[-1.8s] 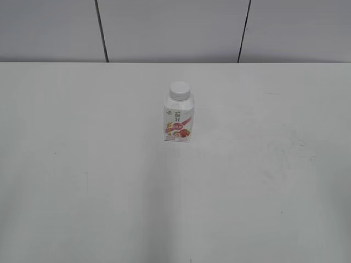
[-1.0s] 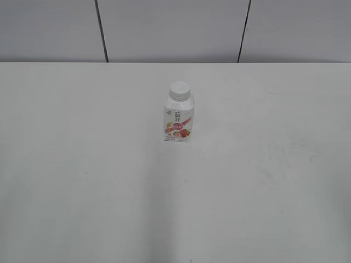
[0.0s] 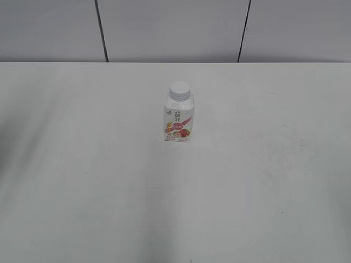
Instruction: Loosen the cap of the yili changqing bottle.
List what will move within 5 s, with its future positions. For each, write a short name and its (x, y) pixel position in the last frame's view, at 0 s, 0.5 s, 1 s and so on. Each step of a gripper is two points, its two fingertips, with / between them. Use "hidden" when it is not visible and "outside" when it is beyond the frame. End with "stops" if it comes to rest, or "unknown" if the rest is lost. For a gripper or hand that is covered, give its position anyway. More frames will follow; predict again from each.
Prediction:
white Yili Changqing yogurt bottle: (179, 115) (179, 115) (179, 115) (179, 115) (179, 115) (179, 115) (179, 115) (178, 116) (178, 121) (189, 148) (192, 159)
white bottle cap: (180, 90) (180, 90) (180, 90) (180, 90) (180, 90) (180, 90) (180, 90) (178, 91) (179, 94) (192, 122) (193, 135)
robot's left gripper: outside (25, 53)/(51, 57) (71, 59)/(91, 67) (99, 89)/(106, 107) (146, 95)/(148, 117) (176, 104)/(178, 124) (194, 111)/(196, 128) (192, 113)/(193, 125) (191, 118)/(191, 131) (210, 145)/(211, 163) (207, 157)/(209, 175)

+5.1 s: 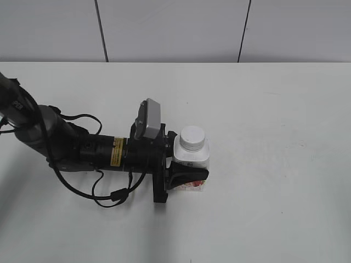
robot's right gripper: outside outside outside outside outside outside outside (249, 76)/(283, 86) (186, 98)/(220, 106) (176, 122)/(210, 128) (178, 133)/(210, 137)

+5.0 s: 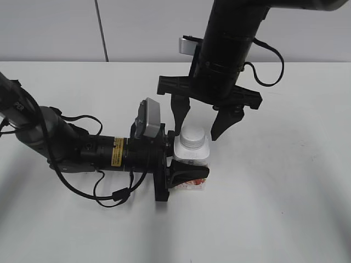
white bottle cap: (192, 137) (192, 137) (192, 137) (192, 137) (192, 136) (192, 136) (192, 136) (193, 123) (200, 117) (241, 106) (283, 116)
robot's right gripper: (178, 133)/(210, 137) (177, 139)/(209, 143) (180, 140)/(204, 142) (181, 142)/(203, 140) (189, 147)/(199, 134) (197, 148)/(194, 131) (197, 147)/(193, 130) (198, 134)/(194, 116) (201, 130)/(203, 113) (233, 103)/(247, 94) (271, 121)/(289, 119)

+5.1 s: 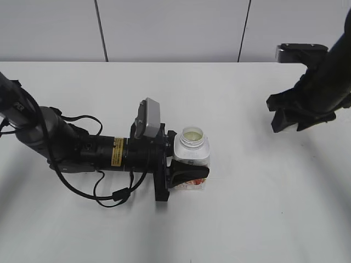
white bottle cap: (288, 123) (296, 154) (296, 163) (294, 167) (292, 169) stops
robot's left gripper: (207, 155)/(210, 172) (207, 155)/(210, 172) (207, 155)/(210, 172) (207, 155)/(210, 172) (207, 155)/(210, 172) (206, 150)/(211, 176) (209, 131)/(214, 158) (210, 100)/(218, 123) (176, 56)/(194, 75) (72, 54)/(101, 65) (22, 49)/(54, 50)
robot's right gripper: (275, 129)/(294, 127) (284, 158)/(303, 159) (283, 164)/(303, 165) (284, 168)/(303, 169) (280, 168)/(308, 169) (279, 164)/(307, 165) (279, 165)/(307, 166) (280, 170)/(309, 171) (291, 142)/(321, 143) (310, 112)/(344, 114) (337, 143)/outside

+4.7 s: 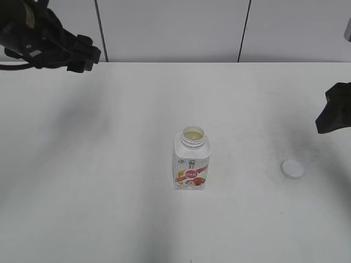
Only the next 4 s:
robot's left gripper: (57, 49)/(87, 57) outside/(25, 51) outside outside outside stops
robot's right gripper: (321, 127)/outside (349, 138)/outside outside outside outside outside stops

